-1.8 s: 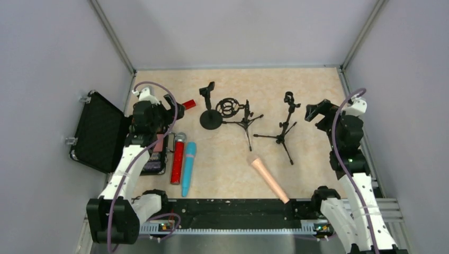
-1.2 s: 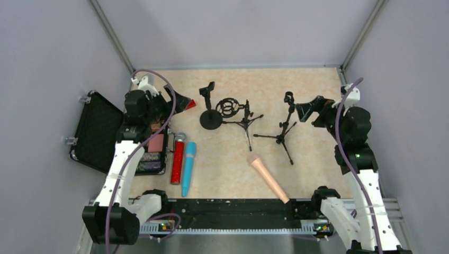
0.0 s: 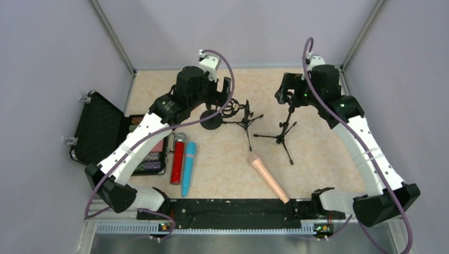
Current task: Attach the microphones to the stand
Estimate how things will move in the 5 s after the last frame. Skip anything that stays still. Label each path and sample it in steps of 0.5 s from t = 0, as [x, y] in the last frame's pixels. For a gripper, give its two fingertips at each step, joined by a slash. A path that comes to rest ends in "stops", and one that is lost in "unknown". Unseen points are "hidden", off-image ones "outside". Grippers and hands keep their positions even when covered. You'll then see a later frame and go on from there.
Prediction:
robot's left gripper: [209, 86]/[230, 94] [207, 90]/[228, 99] [210, 92]/[230, 101] [211, 93]/[231, 104] [211, 94]/[231, 104] [211, 94]/[231, 105] [213, 95]/[232, 106] stops
robot's right gripper: [276, 94]/[298, 94] [276, 102]/[294, 100] [282, 103]/[294, 101] [285, 101]/[294, 99] [289, 101]/[299, 100] [282, 100]/[305, 98] [288, 90]/[313, 89] [290, 93]/[298, 92] [283, 118]/[286, 118] [273, 116]/[279, 115] [255, 109]/[265, 106]

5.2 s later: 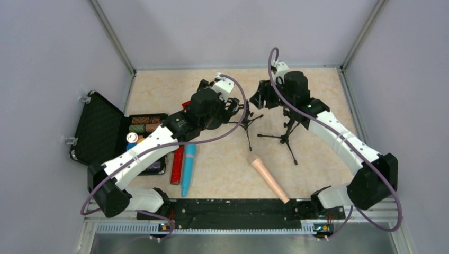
blue microphone: [188, 168] [188, 168] [188, 168] [188, 168] [188, 168] [188, 168] [188, 168] [188, 168] [190, 168] [202, 168] [223, 164]
robot's left gripper: [210, 95]/[230, 107] [190, 88]/[213, 95] [186, 88]/[209, 94] [182, 86]/[205, 92] [179, 85]/[202, 90] [178, 107]/[200, 110] [178, 134]/[200, 133] [182, 151]/[202, 151] [187, 162]/[203, 162] [198, 165]/[205, 165] [223, 157]/[230, 158]
robot's right gripper: [250, 99]/[260, 97] [241, 88]/[249, 87] [243, 107]/[249, 104] [225, 126]/[230, 122] [221, 112]/[228, 109] [224, 104]/[232, 102] [224, 97]/[232, 94] [231, 118]/[238, 115] [234, 117]/[241, 114] [237, 117]/[244, 114] [239, 116]/[246, 114]

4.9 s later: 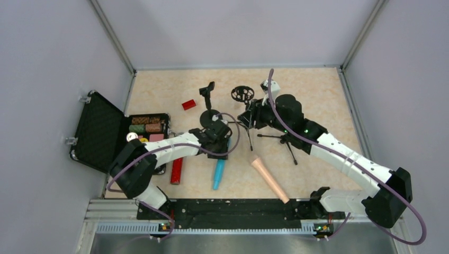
red glitter microphone: [178, 159] [178, 159] [178, 159] [178, 159] [178, 159] [178, 159] [183, 158] [194, 159] [211, 161] [214, 161] [215, 161]
blue microphone: [222, 163] [232, 166] stops
robot's left gripper: [220, 158]/[227, 159] [225, 157]/[240, 159] [229, 150]/[245, 152] [205, 141]/[219, 137] [173, 146]/[191, 140] [172, 156]/[188, 152] [177, 159]/[191, 156] [192, 158]/[200, 157] [205, 156]/[219, 158] [200, 160]/[216, 162] [199, 169]/[217, 172]

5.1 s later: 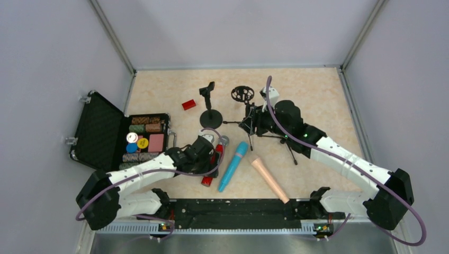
red glitter microphone: [215, 161] [215, 161] [215, 160] [221, 151] [227, 139] [231, 130] [236, 126] [241, 128] [243, 128] stops
robot's left gripper: [199, 171]/[217, 174] [201, 173]/[214, 177] [206, 173]/[215, 175] [216, 165]/[224, 166] [224, 155]/[230, 156] [231, 147]/[236, 150] [239, 145]/[243, 148] [244, 148]/[247, 152] stops

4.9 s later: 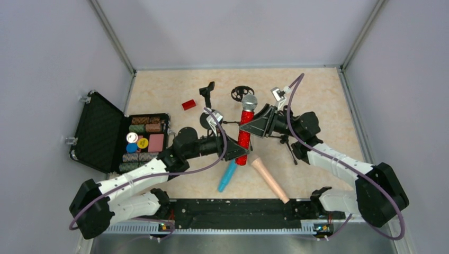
red glitter microphone: [246, 130] [246, 130] [249, 129] [255, 126] [258, 125] [258, 124] [256, 119] [253, 106] [251, 85] [247, 67] [245, 64]
robot's left gripper: [246, 148]/[249, 151] [246, 148]/[249, 151] [239, 138]/[247, 142] [219, 130]/[230, 127] [195, 132]/[213, 127] [192, 110]/[213, 114] [208, 94]/[228, 103] [214, 83]/[234, 94] [203, 83]/[224, 92] [196, 85]/[218, 93] [196, 85]/[218, 93]
robot's right gripper: [239, 126]/[239, 124] [240, 127]/[240, 125] [243, 125]/[245, 123] [249, 122]/[252, 120] [252, 122]/[256, 119] [251, 120]/[256, 117] [250, 115]/[254, 113] [246, 103]/[251, 100] [245, 80]/[251, 77] [240, 62]/[247, 59] [237, 59]/[244, 56]

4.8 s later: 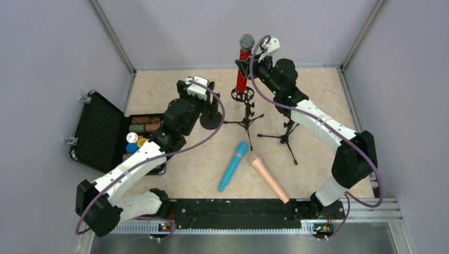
red glitter microphone: [244, 63] [245, 65] [246, 66] [246, 66] [245, 66] [244, 67] [245, 67] [245, 68] [244, 70] [244, 74] [244, 79]
robot's right gripper: [237, 60]/[244, 57] [239, 58]/[246, 55] [240, 62]/[247, 60] [240, 63]/[247, 60] [239, 65]/[246, 61] [238, 66]/[245, 63] [238, 67]/[244, 64] [238, 68]/[245, 65] [237, 70]/[244, 67] [236, 73]/[243, 70] [239, 80]/[245, 78]

